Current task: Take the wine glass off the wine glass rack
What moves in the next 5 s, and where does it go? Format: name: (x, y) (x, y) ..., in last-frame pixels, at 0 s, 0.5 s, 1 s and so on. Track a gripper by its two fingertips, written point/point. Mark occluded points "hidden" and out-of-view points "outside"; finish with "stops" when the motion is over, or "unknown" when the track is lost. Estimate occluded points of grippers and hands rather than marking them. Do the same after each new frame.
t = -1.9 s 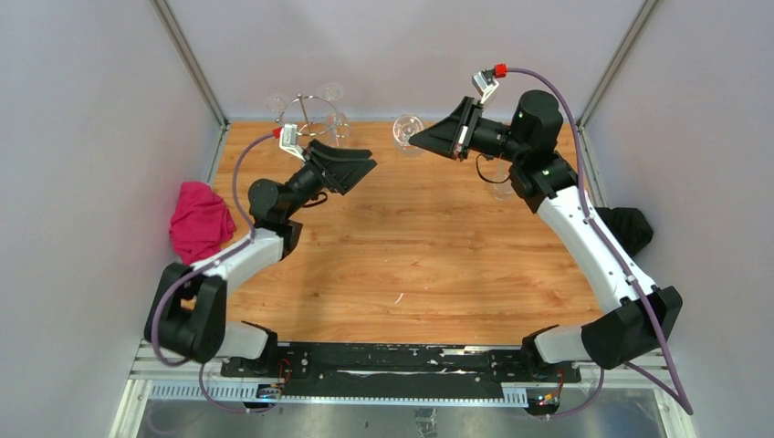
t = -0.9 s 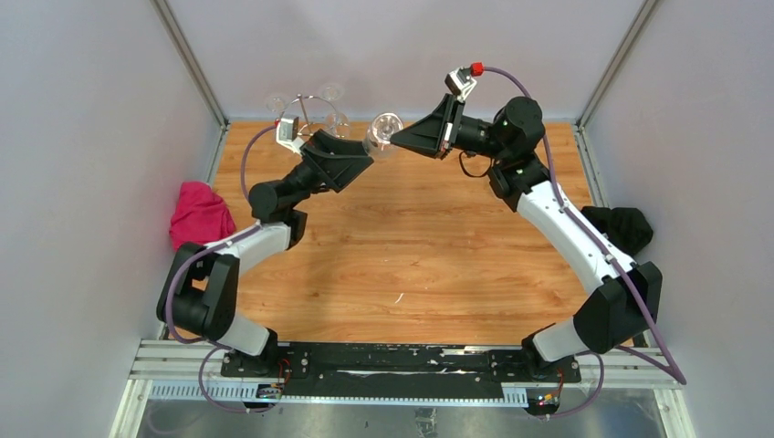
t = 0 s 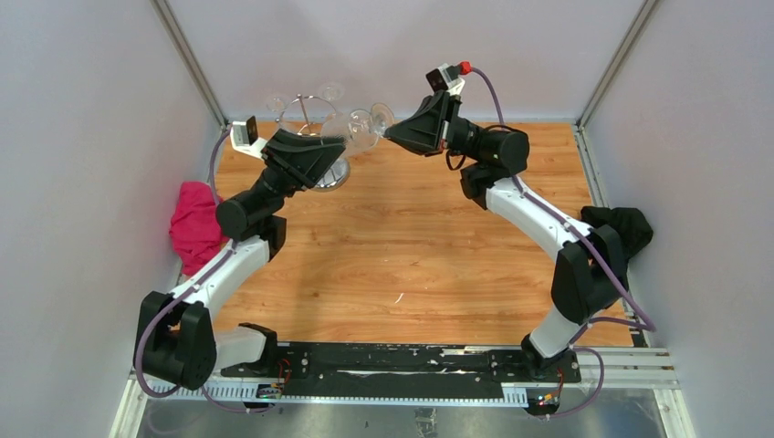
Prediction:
clear wine glass: (357, 131) (346, 129) (328, 133) (323, 138) (325, 143) (326, 144) (353, 135) hidden (426, 169) (421, 179) (416, 187)
robot's left gripper: (347, 139)/(344, 145) (343, 136)/(340, 141) (333, 141)/(330, 148) (328, 146)/(326, 153) (331, 152)/(328, 160) (326, 161)/(324, 169) (364, 132)/(367, 134) (411, 143)/(418, 144) (432, 159)/(438, 161) (427, 187)/(432, 189) (421, 192)/(427, 194)
robot's right gripper: (382, 133)/(381, 133) (373, 124)/(372, 125) (357, 130)/(355, 131) (357, 133)/(352, 135) (362, 138)/(349, 145) (383, 139)/(374, 149) (442, 117)/(440, 124) (474, 140)/(493, 142) (518, 154)/(554, 158) (525, 157)/(564, 164) (523, 158)/(562, 165)

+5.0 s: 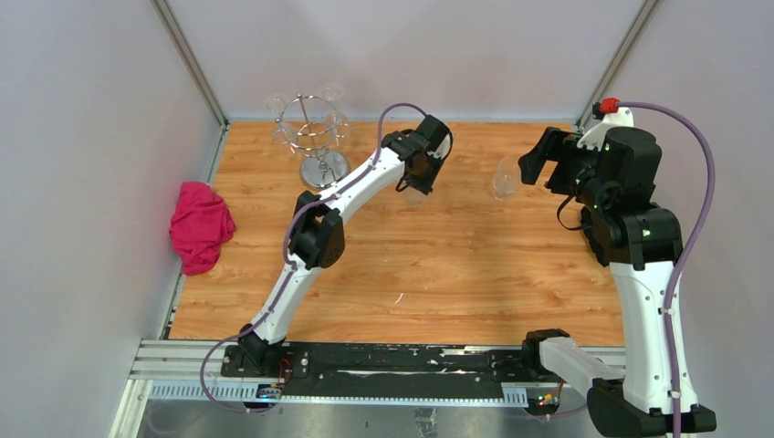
chrome wine glass rack: (316, 143) (316, 143) (316, 143) (316, 143) (316, 143) (316, 143) (316, 143) (318, 143) (321, 145) (326, 157) (331, 180)
clear wine glass: (336, 115) (336, 115) (336, 115) (336, 115) (336, 115) (336, 115) (336, 115) (337, 115) (339, 115) (345, 124) (352, 144)
robot's left gripper: (422, 190)/(427, 193) (421, 194)/(427, 196) (416, 190)/(430, 197) (414, 158)/(434, 166) (347, 105)/(378, 107) (289, 115)/(321, 110) (284, 108)/(315, 101) (301, 98)/(319, 94) (306, 101)/(312, 100) (308, 108)/(314, 107) (314, 132)/(319, 131)
robot's right gripper: (523, 158)/(562, 165) (521, 160)/(560, 167) (517, 161)/(556, 168) (510, 162)/(547, 169) (501, 162)/(535, 168) (495, 162)/(528, 167) (493, 164)/(525, 170) (492, 164)/(525, 170) (491, 166)/(523, 172) (490, 166)/(521, 172) (487, 165)/(516, 171)

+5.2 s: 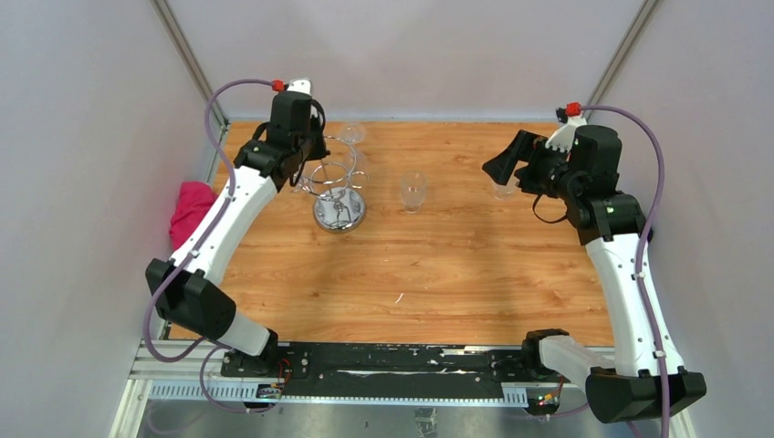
chrome wine glass rack: (333, 188) (339, 211) (349, 224) stops
clear wine glass: (354, 150) (364, 174) (381, 188) (388, 202) (393, 199) (393, 198) (389, 206) stops
robot's left gripper: (317, 143)/(323, 142) (328, 168)/(334, 168) (341, 180)/(347, 181) (342, 187)/(348, 187) (349, 185)/(358, 185) (335, 182)/(361, 183) (265, 176)/(297, 171) (271, 180)/(304, 176) stops
robot's right gripper: (485, 165)/(514, 172) (482, 166)/(509, 173) (478, 167)/(504, 174) (473, 166)/(497, 174) (467, 168)/(487, 175) (450, 169)/(464, 176) (416, 175)/(425, 181) (401, 184)/(408, 189) (396, 190)/(400, 193) stops

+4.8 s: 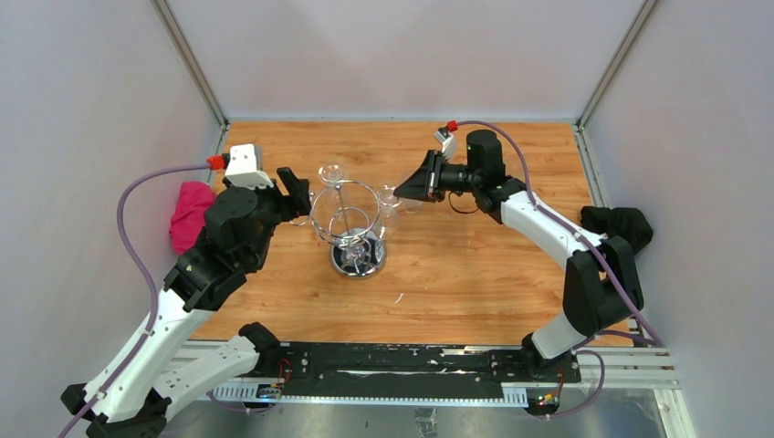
clear wine glass: (391, 207) (391, 205) (393, 202) (396, 199) (403, 196) (414, 189) (441, 146) (432, 115) (421, 101) (402, 99) (381, 114)
robot's left gripper: (273, 182)/(306, 178) (271, 182)/(305, 178) (270, 182)/(304, 179) (271, 184)/(305, 180) (271, 184)/(305, 180) (273, 183)/(307, 180) (292, 174)/(330, 173) (321, 137)/(356, 144) (330, 116)/(337, 132) (344, 125)/(338, 142) (345, 125)/(338, 140)
robot's right gripper: (394, 193)/(396, 194) (395, 192)/(395, 193) (396, 189)/(396, 189) (400, 184)/(400, 184) (404, 178)/(404, 178) (423, 172)/(423, 172) (449, 137)/(450, 137) (452, 103)/(452, 103) (459, 94)/(459, 94) (440, 91)/(440, 91) (418, 100)/(418, 100)

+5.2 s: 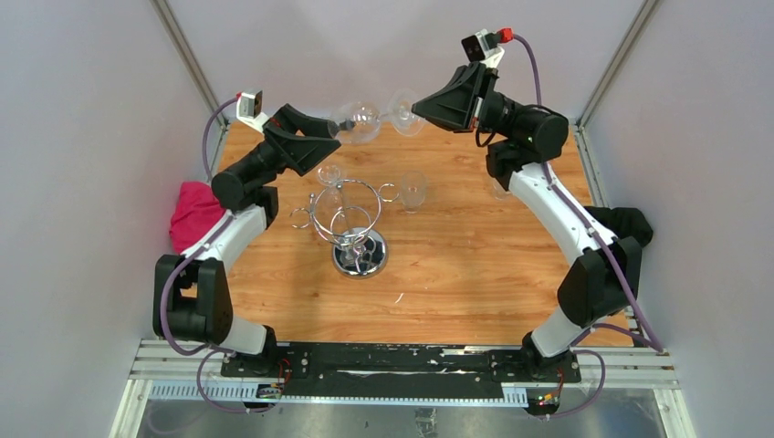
clear wine glass: (373, 120) (356, 123) (344, 128) (339, 130) (335, 136) (331, 139) (315, 132) (272, 88) (241, 107) (253, 160) (265, 183)
robot's left gripper: (345, 124)/(338, 139) (335, 126)/(328, 146) (327, 132)/(323, 144) (325, 133)/(321, 143) (319, 143)/(316, 152) (315, 147)/(312, 153) (303, 144)/(300, 150) (270, 101)/(272, 102) (245, 96)/(252, 93) (255, 150)/(262, 148) (270, 172)/(276, 170)
robot's right gripper: (413, 105)/(412, 105) (407, 105)/(407, 105) (393, 113)/(393, 113) (393, 110)/(391, 111) (395, 112)/(378, 118) (396, 116)/(369, 129) (414, 105)/(386, 117) (441, 105)/(414, 117) (447, 110)/(423, 123) (448, 110)/(425, 124) (445, 113)/(424, 129)

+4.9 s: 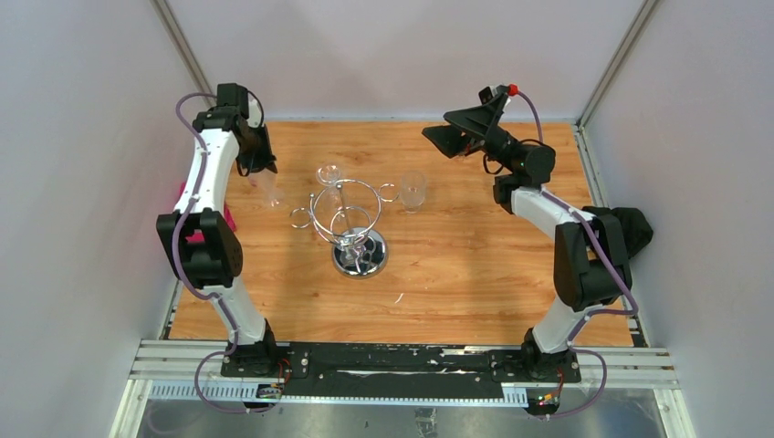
robot's left gripper: (269, 172)/(275, 170) (273, 175)/(279, 173) (273, 174)/(279, 172) (263, 176)/(279, 171) (255, 154)/(273, 149) (238, 125)/(261, 118) (243, 132)/(269, 130) (241, 137)/(267, 135) (241, 143)/(268, 140) stops
robot's right gripper: (445, 113)/(424, 128) (443, 114)/(423, 130) (442, 115)/(422, 131) (439, 117)/(420, 134) (438, 119)/(420, 135) (393, 133)/(388, 142) (358, 157)/(361, 164) (343, 172)/(347, 178) (339, 176)/(341, 178) (338, 174)/(338, 174) (338, 170)/(338, 170)

